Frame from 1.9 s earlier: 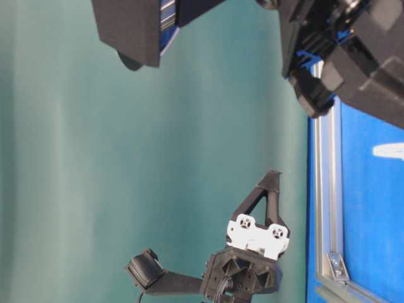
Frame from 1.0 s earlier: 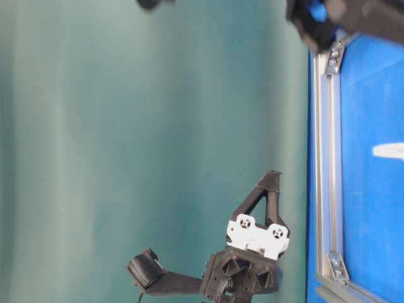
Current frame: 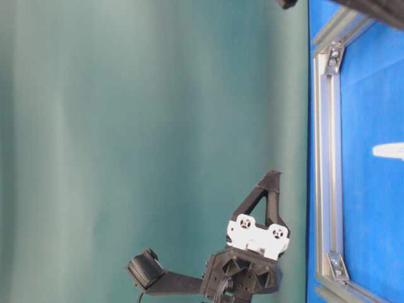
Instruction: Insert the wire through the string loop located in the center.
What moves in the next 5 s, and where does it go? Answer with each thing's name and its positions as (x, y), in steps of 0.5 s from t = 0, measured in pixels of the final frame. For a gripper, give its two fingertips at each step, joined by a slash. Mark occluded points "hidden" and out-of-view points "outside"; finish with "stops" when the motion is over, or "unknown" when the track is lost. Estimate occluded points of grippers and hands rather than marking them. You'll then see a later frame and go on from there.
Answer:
black USB cable: hidden hidden (391, 93) (391, 93) (391, 93) (391, 100) (394, 130) (396, 162) (395, 165) stops
left gripper: (278, 172)/(274, 171) (278, 172)/(274, 171) (278, 172)/(274, 171) (278, 172)/(274, 171) (278, 172)/(274, 171) (278, 172)/(274, 171) (278, 172)/(274, 171) (278, 172)/(274, 171) (281, 170)/(277, 169) (309, 166)/(304, 164) (336, 170)/(329, 168)
right gripper: outside outside (390, 47)/(381, 53) (390, 47)/(381, 53) (390, 47)/(381, 53) (390, 53)/(382, 60) (394, 89)/(386, 95) (399, 132)/(390, 137) (398, 139)/(388, 143) stops

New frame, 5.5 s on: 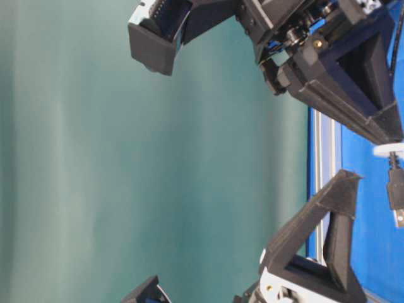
left gripper: (357, 176)/(348, 172) (369, 177)/(341, 172) (382, 180)/(352, 175) (393, 183)/(370, 178) (403, 186)/(387, 180) (403, 186)/(388, 180) (403, 186)/(388, 180) (403, 183)/(392, 179) (402, 181)/(396, 179) outside outside
right gripper: (398, 139)/(388, 143) (398, 139)/(388, 143) (398, 139)/(388, 143) (398, 139)/(388, 143) (398, 139)/(388, 143) (398, 139)/(388, 143) (398, 139)/(388, 143) (399, 138)/(389, 142) (400, 138)/(390, 142) (400, 135)/(389, 141) (402, 129)/(386, 140)

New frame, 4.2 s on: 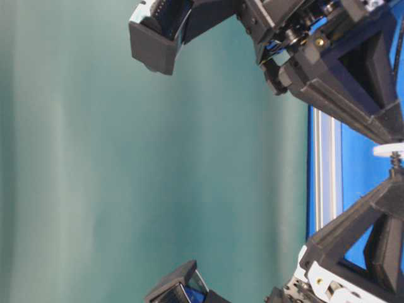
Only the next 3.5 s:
right gripper: (400, 138)/(390, 142) (401, 132)/(388, 141) (403, 126)/(385, 139) (403, 120)/(383, 138) (403, 120)/(383, 138) (397, 118)/(375, 136) (360, 105)/(333, 126) (324, 93)/(290, 116)

